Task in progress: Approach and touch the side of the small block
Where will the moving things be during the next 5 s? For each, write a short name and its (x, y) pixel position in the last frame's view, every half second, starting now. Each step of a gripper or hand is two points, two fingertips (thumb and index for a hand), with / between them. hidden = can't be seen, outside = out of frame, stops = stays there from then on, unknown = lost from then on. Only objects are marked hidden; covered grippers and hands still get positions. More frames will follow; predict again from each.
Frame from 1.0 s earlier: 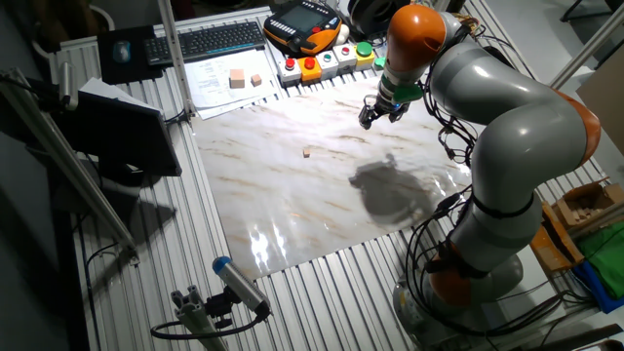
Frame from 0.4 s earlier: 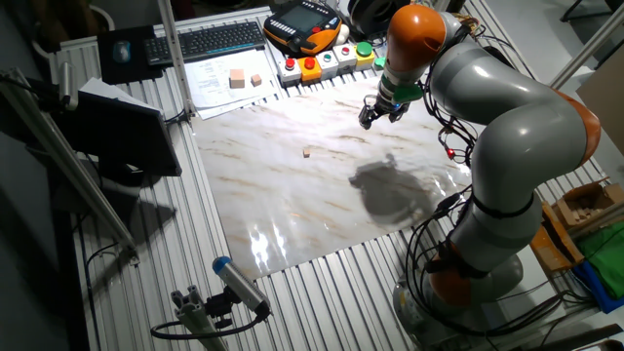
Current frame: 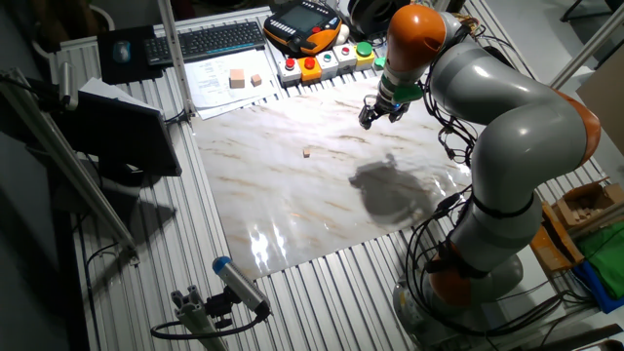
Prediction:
human hand: outside outside outside outside outside outside (208, 15)/(202, 19) (208, 15)/(202, 19) (208, 15)/(202, 19) (208, 15)/(203, 19) (227, 11)/(222, 16)
gripper: (365, 127)/(389, 120) (367, 126)/(386, 121) (368, 127)/(374, 126) (360, 132)/(360, 132) (347, 143)/(347, 143) (340, 148)/(340, 148) (335, 149)/(335, 149) (337, 147)/(337, 147) (337, 147)/(337, 147) (335, 148)/(335, 148) (330, 148)/(330, 148)

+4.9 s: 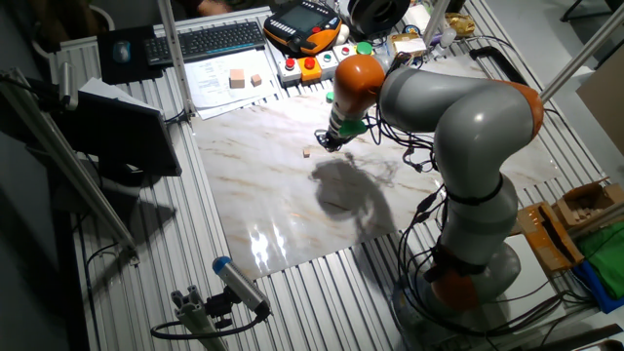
gripper: (331, 148)/(331, 148) (326, 147)/(326, 147) (323, 148)/(323, 148) (319, 151)/(319, 151) (315, 152)/(315, 152) (314, 152)/(314, 152) (313, 152)/(313, 152) (311, 152)/(311, 152) (317, 148)/(317, 148) (331, 143)/(331, 143) (337, 141)/(337, 141)

